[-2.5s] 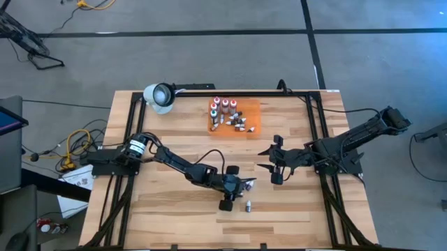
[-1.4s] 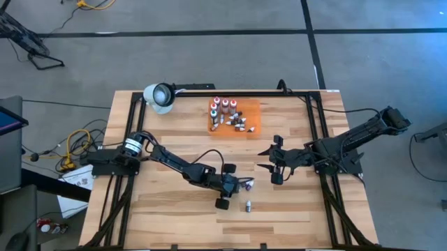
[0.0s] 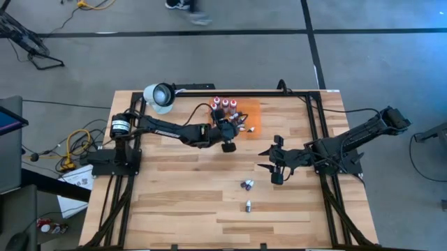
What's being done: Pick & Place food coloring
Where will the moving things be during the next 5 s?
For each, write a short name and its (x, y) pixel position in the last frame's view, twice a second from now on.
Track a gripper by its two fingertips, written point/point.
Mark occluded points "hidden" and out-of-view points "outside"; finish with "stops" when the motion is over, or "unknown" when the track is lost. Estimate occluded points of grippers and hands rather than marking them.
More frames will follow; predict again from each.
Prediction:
robot's left gripper: (234, 123)/(235, 127) (233, 121)/(235, 126) (238, 132)/(239, 137) (238, 170)/(238, 172) (212, 195)/(210, 198) (208, 200)/(207, 204) (209, 203)/(208, 206) (209, 203)/(208, 207) (211, 200)/(209, 204) (212, 196)/(211, 200) (213, 194)/(212, 198)
robot's right gripper: (258, 164)/(258, 156) (258, 164)/(258, 156) (258, 165)/(258, 156) (256, 167)/(257, 158) (252, 190)/(250, 181) (250, 203)/(248, 195) (249, 209)/(245, 201) (247, 215)/(243, 207) (247, 211)/(245, 206) (245, 211)/(244, 208) (245, 206)/(243, 203)

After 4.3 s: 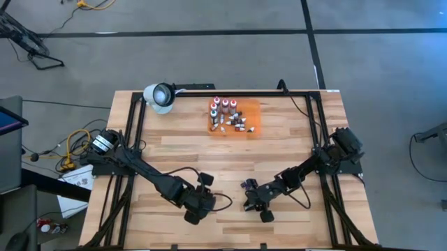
robot's left gripper: (212, 198)/(210, 202) (213, 195)/(212, 198) (213, 194)/(212, 198) (217, 186)/(216, 189) (217, 172)/(217, 176) (215, 173)/(216, 177) (216, 172)/(216, 176) (216, 172)/(216, 176) (216, 172)/(216, 176) (222, 177)/(222, 180) (233, 183)/(232, 187)
robot's right gripper: (247, 210)/(245, 207) (245, 210)/(243, 206) (246, 183)/(245, 180) (243, 142)/(244, 139) (239, 130)/(240, 126) (238, 123)/(239, 120) (237, 122)/(239, 119) (236, 121)/(238, 119) (236, 122)/(238, 118) (238, 129)/(241, 120) (249, 150)/(251, 141)

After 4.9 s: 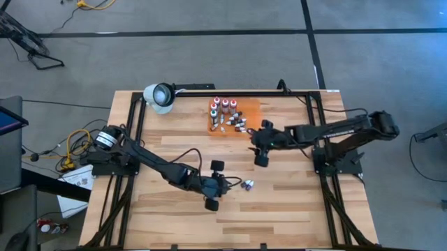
robot's left gripper: (232, 184)/(231, 188) (236, 181)/(235, 188) (240, 183)/(239, 190) (246, 183)/(245, 190) (249, 182)/(248, 189) (246, 181)/(246, 188) (239, 179)/(239, 186) (240, 179)/(239, 185) (239, 180)/(239, 184) (240, 180)/(239, 184) (241, 175)/(241, 179)
robot's right gripper: (248, 146)/(249, 138) (256, 153)/(259, 145) (256, 164)/(257, 156) (264, 174)/(264, 164) stops

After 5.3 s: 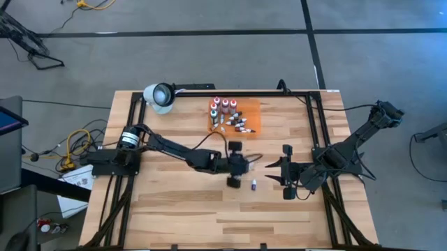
small dark food coloring bottle: (249, 166) hidden hidden hidden (250, 125) stops
robot's left gripper: (247, 162)/(247, 166) (245, 127)/(246, 130) (245, 115)/(246, 118) (245, 115)/(247, 118) (243, 111)/(246, 118) (229, 125)/(229, 132) (202, 152)/(202, 159) (203, 151)/(203, 158) (195, 146)/(196, 153) (194, 153)/(195, 161) (195, 161)/(195, 169)
robot's right gripper: (266, 175)/(266, 168) (266, 175)/(266, 168) (266, 175)/(266, 168) (266, 175)/(266, 168) (266, 175)/(266, 168) (262, 176)/(262, 169) (256, 169)/(257, 162) (256, 169)/(257, 163) (257, 168)/(257, 162) (255, 170)/(255, 163) (251, 183)/(250, 176)

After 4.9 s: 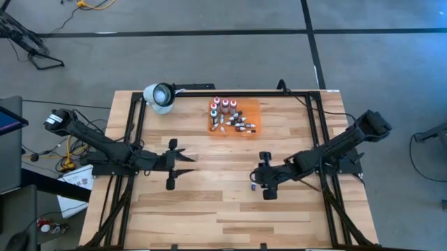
robot's right gripper: (253, 181)/(252, 174) (251, 189)/(250, 183) (250, 190)/(249, 182) (253, 191)/(252, 180) (254, 191)/(254, 179) (256, 193)/(256, 182) (253, 192)/(252, 180) (254, 194)/(253, 182) (253, 192)/(252, 181) (252, 189)/(252, 182) (251, 187)/(251, 184)

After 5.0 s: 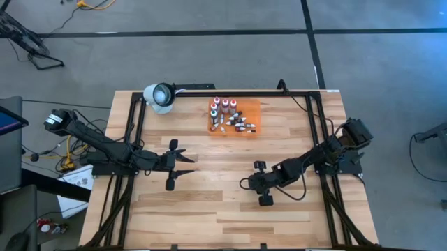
robot's left gripper: (195, 163)/(195, 170) (195, 163)/(195, 170) (195, 162)/(195, 170) (195, 162)/(195, 170) (195, 162)/(195, 170) (196, 162)/(195, 170) (196, 161)/(195, 169) (192, 144)/(195, 151) (196, 127)/(198, 135) (182, 130)/(183, 138) (170, 129)/(171, 136)
robot's right gripper: (251, 187)/(251, 184) (250, 188)/(249, 184) (245, 184)/(244, 181) (233, 151)/(233, 148) (232, 122)/(233, 119) (233, 120)/(234, 118) (234, 121)/(238, 114) (231, 141)/(233, 131) (242, 137)/(243, 127) (270, 139)/(271, 130) (284, 148)/(283, 139)

